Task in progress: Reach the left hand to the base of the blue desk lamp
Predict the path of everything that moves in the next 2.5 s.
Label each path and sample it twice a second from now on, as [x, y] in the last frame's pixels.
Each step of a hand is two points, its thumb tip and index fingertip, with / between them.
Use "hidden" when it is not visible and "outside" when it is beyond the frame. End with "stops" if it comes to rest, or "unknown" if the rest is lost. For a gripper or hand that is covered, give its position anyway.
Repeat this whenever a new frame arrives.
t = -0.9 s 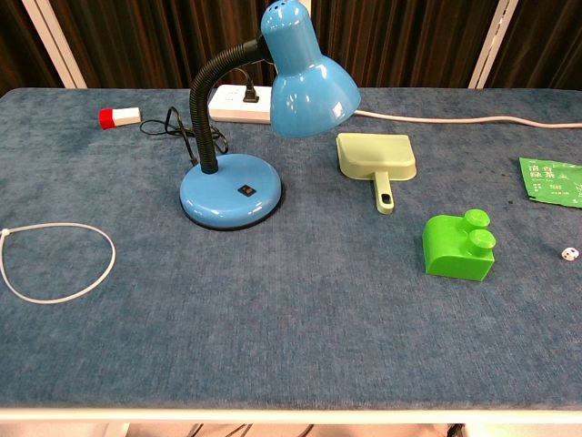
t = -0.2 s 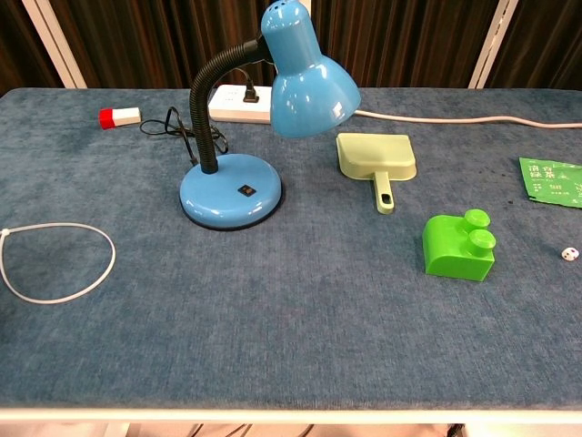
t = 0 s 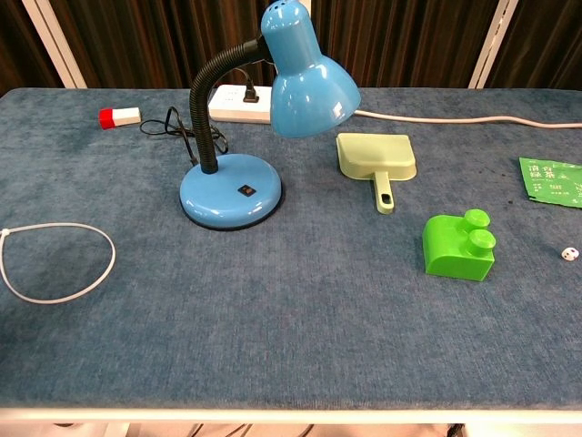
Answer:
left robot hand: outside [163, 255]/[214, 173] [209, 245]/[250, 179] [216, 239]/[251, 178] [212, 246]/[249, 192] [211, 253]/[251, 193]

